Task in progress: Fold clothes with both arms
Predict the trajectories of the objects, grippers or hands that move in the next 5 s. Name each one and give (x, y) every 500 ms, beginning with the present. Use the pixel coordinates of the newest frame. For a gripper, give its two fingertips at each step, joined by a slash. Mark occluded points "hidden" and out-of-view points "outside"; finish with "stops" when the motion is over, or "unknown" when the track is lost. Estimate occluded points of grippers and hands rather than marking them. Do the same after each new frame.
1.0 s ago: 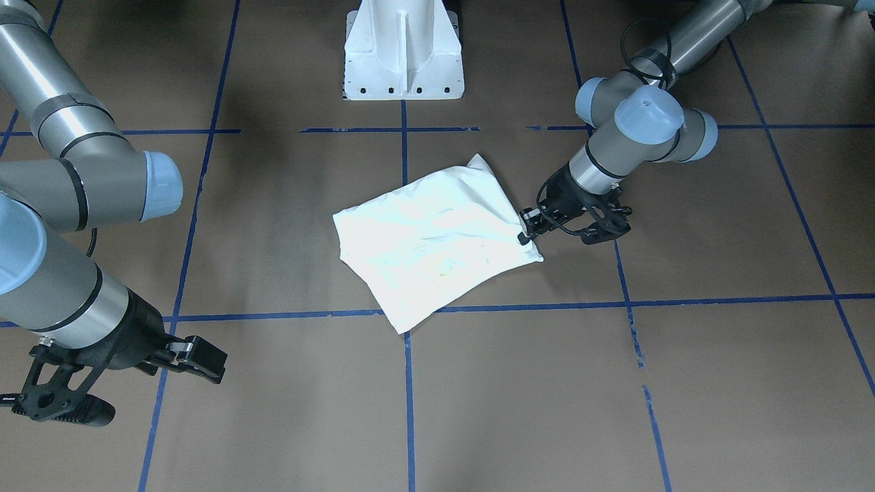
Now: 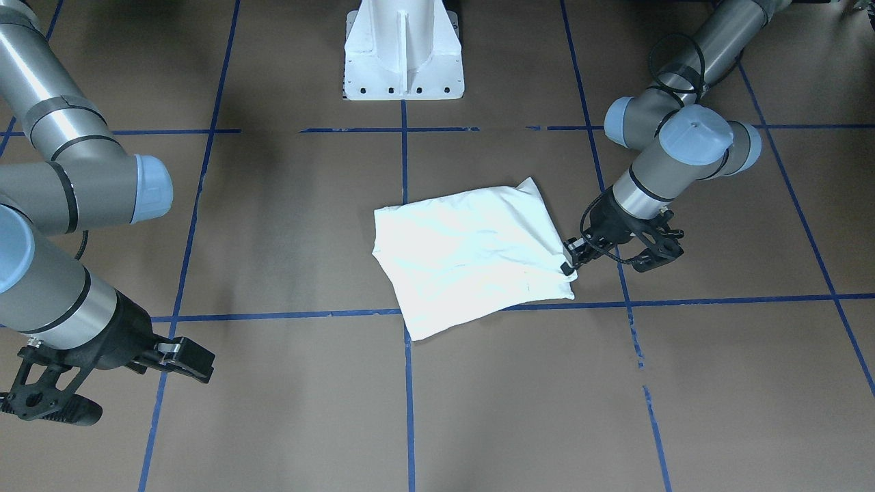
robot's left gripper: (567, 275)/(566, 276) (608, 290)/(592, 296) (728, 308)/(682, 316) outside/(868, 298) outside outside outside outside outside stops
robot's right gripper: (208, 377)/(149, 369) (174, 382)/(114, 375) (55, 381)/outside outside outside outside outside outside outside outside outside

